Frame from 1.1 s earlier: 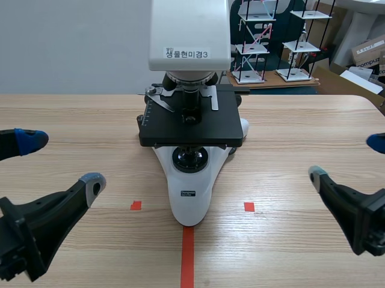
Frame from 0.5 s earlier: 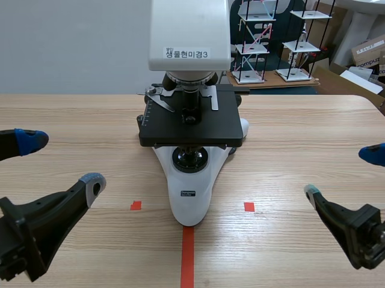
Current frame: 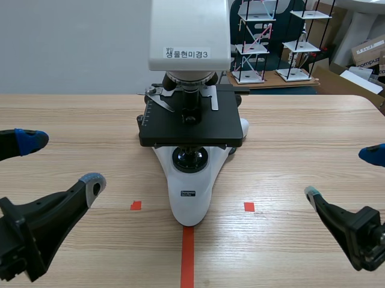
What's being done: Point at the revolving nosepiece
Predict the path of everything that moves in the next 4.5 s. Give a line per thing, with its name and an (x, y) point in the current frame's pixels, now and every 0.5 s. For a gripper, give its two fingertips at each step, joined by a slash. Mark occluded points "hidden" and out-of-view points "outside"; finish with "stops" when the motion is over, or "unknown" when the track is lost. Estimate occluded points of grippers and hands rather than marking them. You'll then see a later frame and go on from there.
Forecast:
right gripper: (361, 154)/(309, 191) (319, 141)/(294, 158) (279, 124)/(276, 125) (250, 92)/(247, 94) (251, 79)/(247, 80) stops

